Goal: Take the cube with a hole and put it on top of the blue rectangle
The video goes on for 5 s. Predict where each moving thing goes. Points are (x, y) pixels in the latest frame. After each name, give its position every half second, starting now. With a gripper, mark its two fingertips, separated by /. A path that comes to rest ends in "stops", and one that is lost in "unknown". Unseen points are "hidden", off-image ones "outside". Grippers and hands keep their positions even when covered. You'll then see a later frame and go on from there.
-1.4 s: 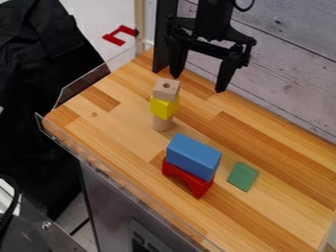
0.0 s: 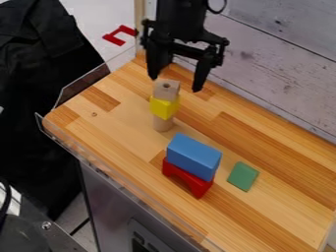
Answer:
wooden cube with a hole: (166, 90) (166, 90) (166, 90) (165, 90) (165, 85) (172, 79) (197, 97) (210, 127) (197, 139) (193, 146) (188, 147)
black robot gripper: (153, 79)/(196, 92) (143, 82)/(186, 92) (139, 87)/(181, 95) (144, 93)/(180, 100) (149, 91)/(177, 97) (154, 84)/(185, 91) (178, 104)/(211, 113) (189, 134)/(225, 144) (177, 146)/(212, 156) (173, 153)/(206, 164) (169, 148)/(211, 162)

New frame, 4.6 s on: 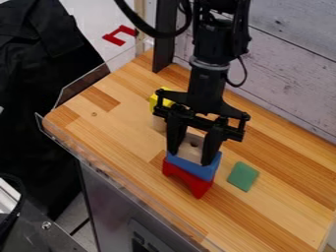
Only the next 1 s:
blue rectangular block: (194, 157) (188, 155) (187, 154)
black robot gripper: (172, 155)/(205, 165) (168, 147)/(212, 161) (188, 78)/(237, 93)

